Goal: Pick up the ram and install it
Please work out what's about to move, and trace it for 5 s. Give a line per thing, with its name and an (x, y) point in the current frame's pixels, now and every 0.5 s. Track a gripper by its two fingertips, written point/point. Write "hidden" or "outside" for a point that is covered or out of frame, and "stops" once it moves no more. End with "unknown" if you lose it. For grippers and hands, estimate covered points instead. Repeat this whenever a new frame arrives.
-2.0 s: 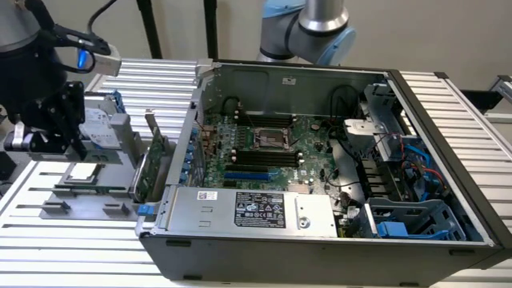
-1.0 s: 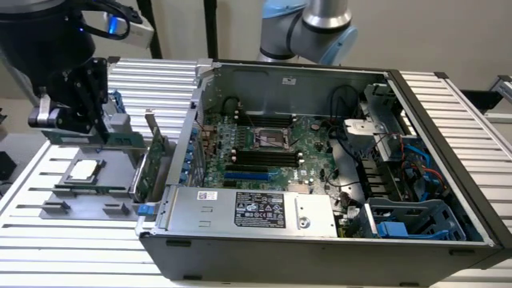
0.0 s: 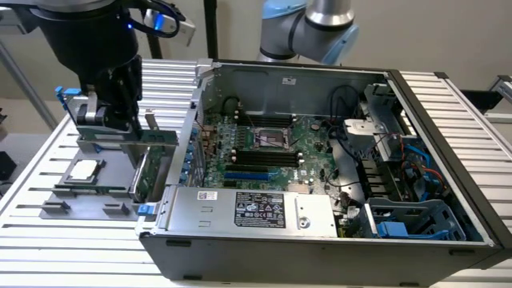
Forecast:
green RAM stick: (128, 136) (145, 135) (161, 135) (177, 136) (194, 136) (210, 137) (229, 137) (245, 135) (257, 130) (260, 124) (262, 119)
gripper: (134, 136)/(134, 136) (150, 136)/(150, 136) (167, 136)/(167, 136) (184, 137)/(184, 137) (200, 137)/(200, 137) (216, 137)/(216, 137) (236, 138)/(236, 138) (252, 137)/(252, 137) (262, 132)/(262, 132) (265, 125)/(265, 125) (266, 119)/(266, 119)

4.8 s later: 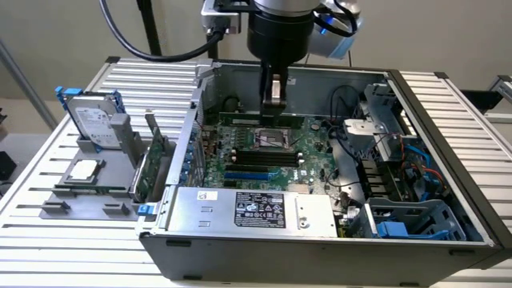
green RAM stick: (262, 121) (263, 117) (264, 114) (265, 110) (266, 111) (267, 111) (268, 112) (268, 112) (268, 114) (267, 117) (267, 120)
gripper: (266, 121)/(266, 121) (266, 116)/(266, 116) (266, 112)/(266, 112) (268, 111)/(268, 111) (271, 113)/(271, 113) (271, 113)/(271, 113) (271, 113)/(271, 113) (271, 113)/(271, 113) (271, 114)/(271, 114) (271, 117)/(271, 117) (270, 121)/(270, 121)

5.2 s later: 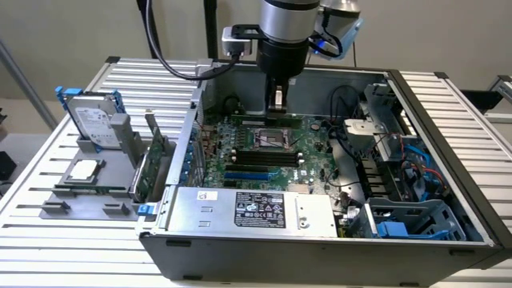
green RAM stick: (266, 122) (266, 125) (266, 129) (266, 132) (266, 135) (266, 138) (266, 143) (266, 147) (266, 150) (266, 153) (266, 155)
gripper: (270, 123)/(270, 123) (269, 126)/(269, 126) (269, 130)/(269, 130) (269, 134)/(269, 134) (269, 137)/(269, 137) (269, 140)/(269, 140) (269, 144)/(269, 144) (269, 147)/(269, 147) (269, 150)/(269, 150) (270, 152)/(270, 152) (271, 155)/(271, 155)

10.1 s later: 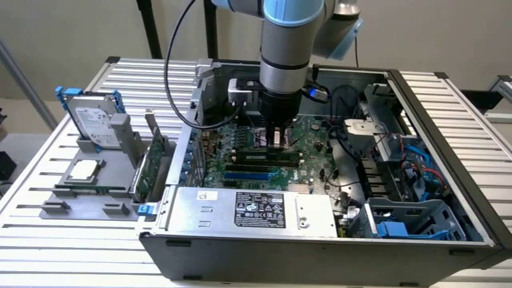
gripper: (271, 157)/(271, 157) (270, 157)/(270, 157) (270, 139)/(272, 168) (271, 135)/(272, 164) (271, 150)/(271, 150) stops

